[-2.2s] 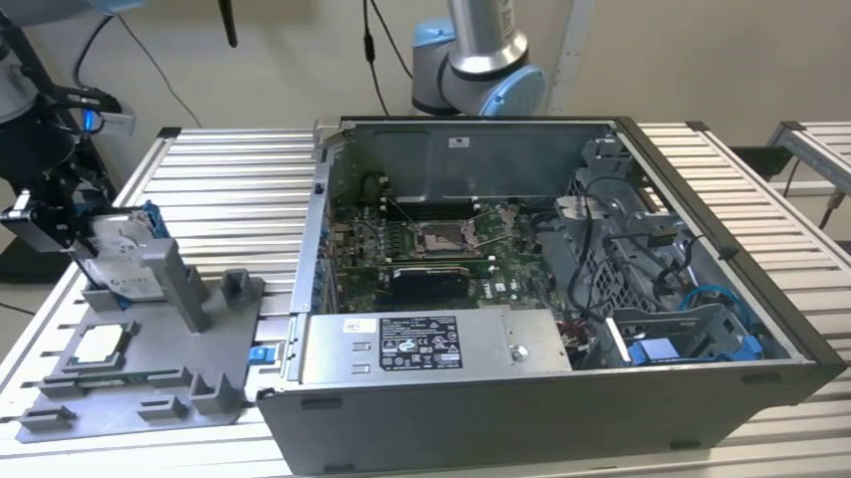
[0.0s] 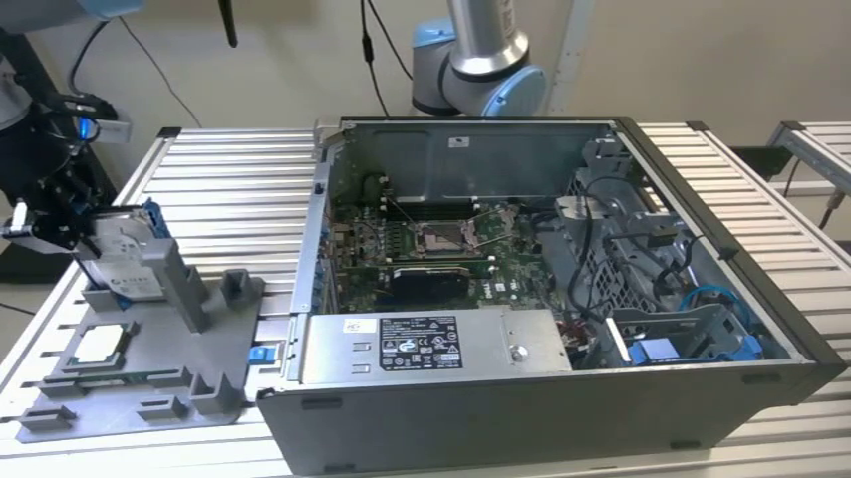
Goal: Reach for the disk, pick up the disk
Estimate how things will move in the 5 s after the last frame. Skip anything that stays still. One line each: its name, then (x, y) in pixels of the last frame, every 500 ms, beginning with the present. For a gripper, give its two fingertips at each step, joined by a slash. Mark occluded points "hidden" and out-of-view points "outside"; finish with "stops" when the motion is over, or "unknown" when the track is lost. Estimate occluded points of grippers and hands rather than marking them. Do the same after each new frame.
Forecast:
gripper: (109, 215)/(85, 271) (110, 215)/(87, 271) (116, 215)/(93, 271) (113, 240)/(108, 254) (112, 248)/(112, 248) stops

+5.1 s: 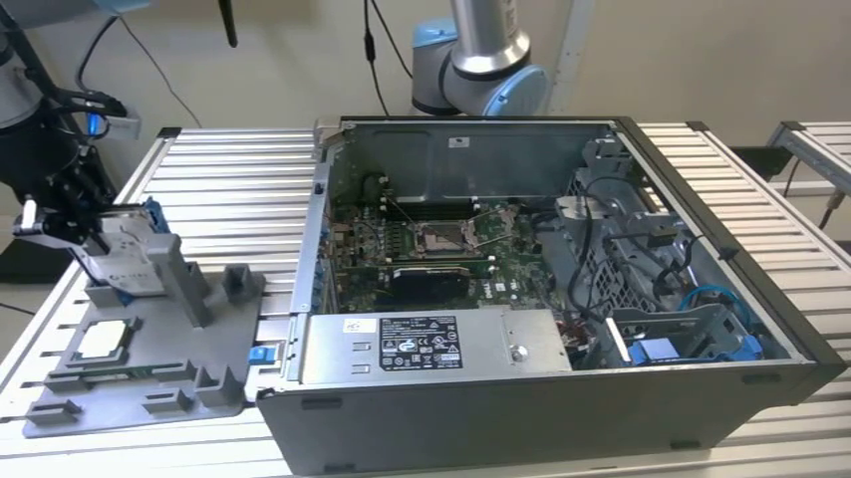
hard disk in blue caddy: (129, 251) (123, 245) (118, 239) (112, 231) (105, 220) (99, 208) (97, 197) (100, 190) (104, 182) (107, 175) (108, 163)
gripper: (110, 248)/(110, 248) (106, 241)/(106, 241) (99, 231)/(99, 231) (94, 221)/(94, 221) (87, 210)/(87, 210) (80, 198)/(80, 198) (73, 186)/(73, 186) (67, 177)/(67, 177) (72, 171)/(72, 171) (86, 168)/(86, 168) (86, 158)/(86, 158)

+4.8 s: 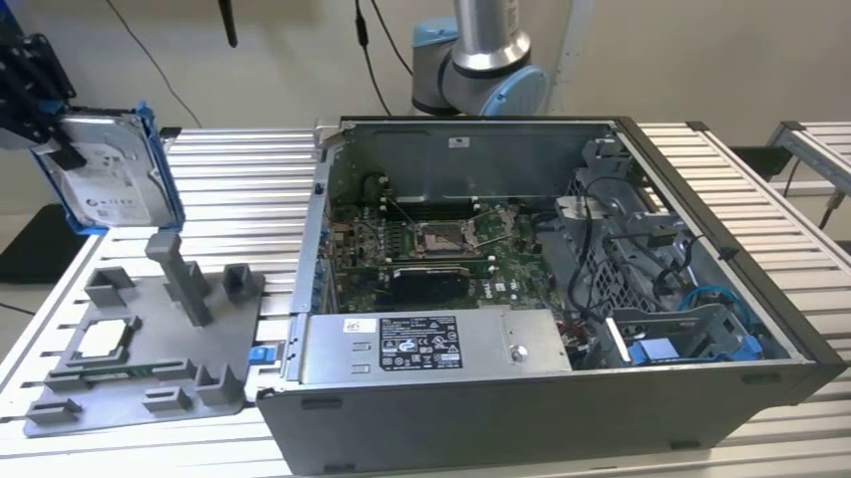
hard disk in blue caddy: (109, 170) (107, 157) (106, 146) (102, 134) (97, 118) (86, 94) (75, 72) stops
gripper: (87, 163)/(87, 163) (85, 152)/(85, 152) (82, 140)/(82, 140) (80, 128)/(80, 128) (69, 108)/(69, 108) (55, 84)/(55, 84) (41, 58)/(41, 58) (37, 51)/(37, 51) stops

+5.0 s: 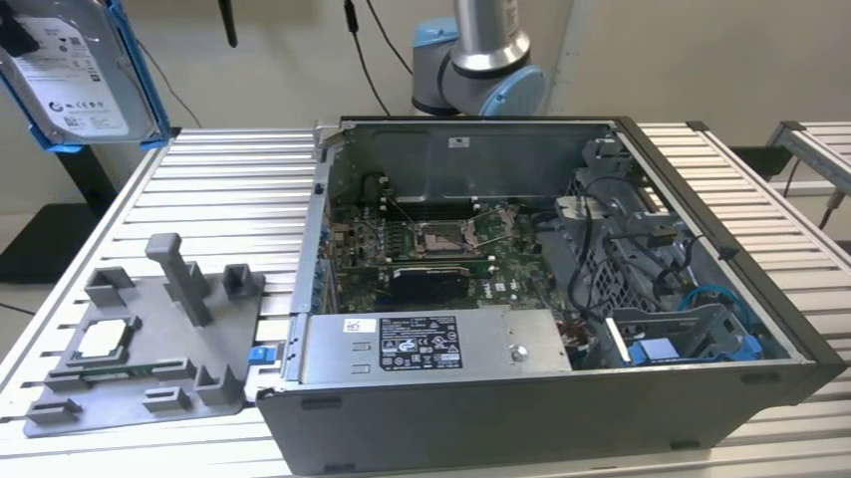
hard disk in blue caddy: (78, 68) (85, 68) (101, 68) (119, 68) (137, 68) (154, 67) (170, 67) (187, 67) (204, 66) (219, 66) (234, 66)
gripper: (38, 51)/(38, 51) (48, 51)/(48, 51) (61, 51)/(61, 51) (82, 50)/(82, 50) (102, 50)/(102, 50) (121, 50)/(121, 50) (138, 50)/(138, 50) (157, 49)/(157, 49) (175, 49)/(175, 49) (192, 49)/(192, 49) (209, 49)/(209, 49)

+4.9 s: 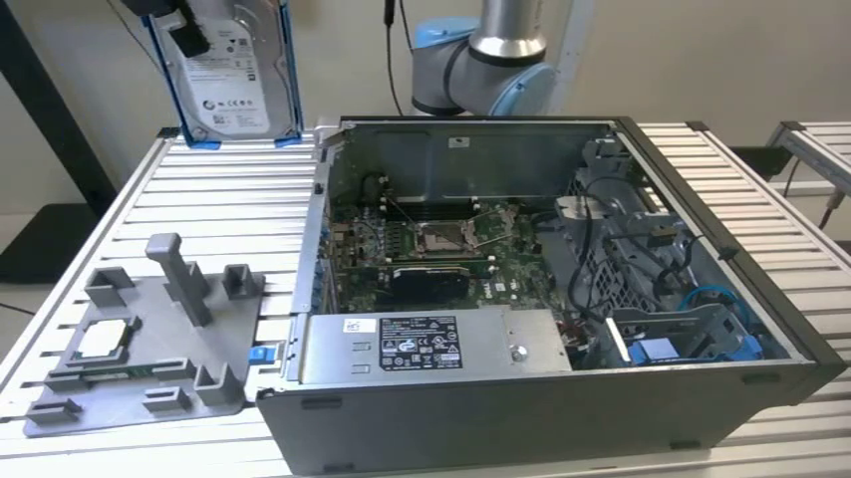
hard disk in blue caddy: (231, 66) (248, 66) (265, 66) (281, 66) (298, 66) (315, 66) (331, 66) (345, 66) (360, 66) (373, 66) (383, 66)
gripper: (206, 49)/(206, 49) (222, 48)/(222, 48) (239, 48)/(239, 48) (256, 48)/(256, 48) (275, 48)/(275, 48) (292, 47)/(292, 47) (308, 47)/(308, 47) (323, 47)/(323, 47) (337, 47)/(337, 47) (351, 46)/(351, 46) (362, 46)/(362, 46)

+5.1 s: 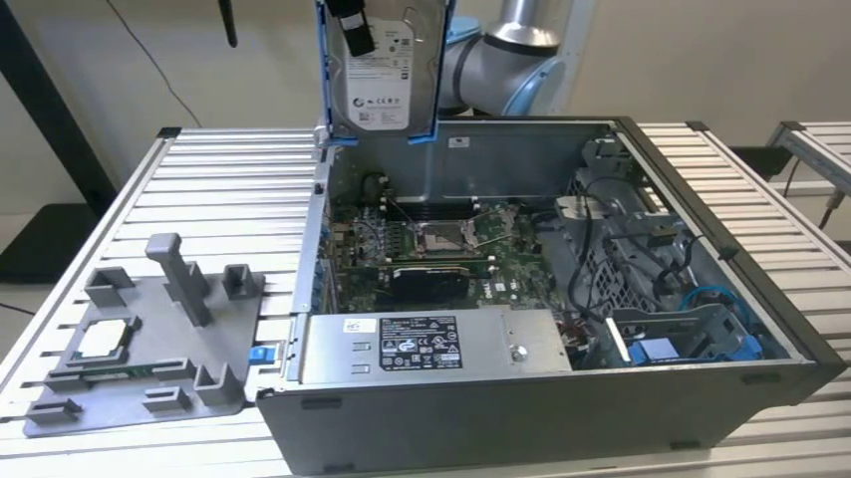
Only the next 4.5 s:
hard disk in blue caddy: (386, 66) (391, 66) (396, 66) (398, 66) (400, 66) (402, 66) (405, 66) (408, 66) stops
gripper: (364, 46)/(364, 46) (371, 46)/(371, 46) (376, 46)/(376, 46) (379, 46)/(379, 46) (381, 46)/(381, 46) (382, 46)/(382, 46) (383, 46)/(383, 46) (387, 46)/(387, 46) stops

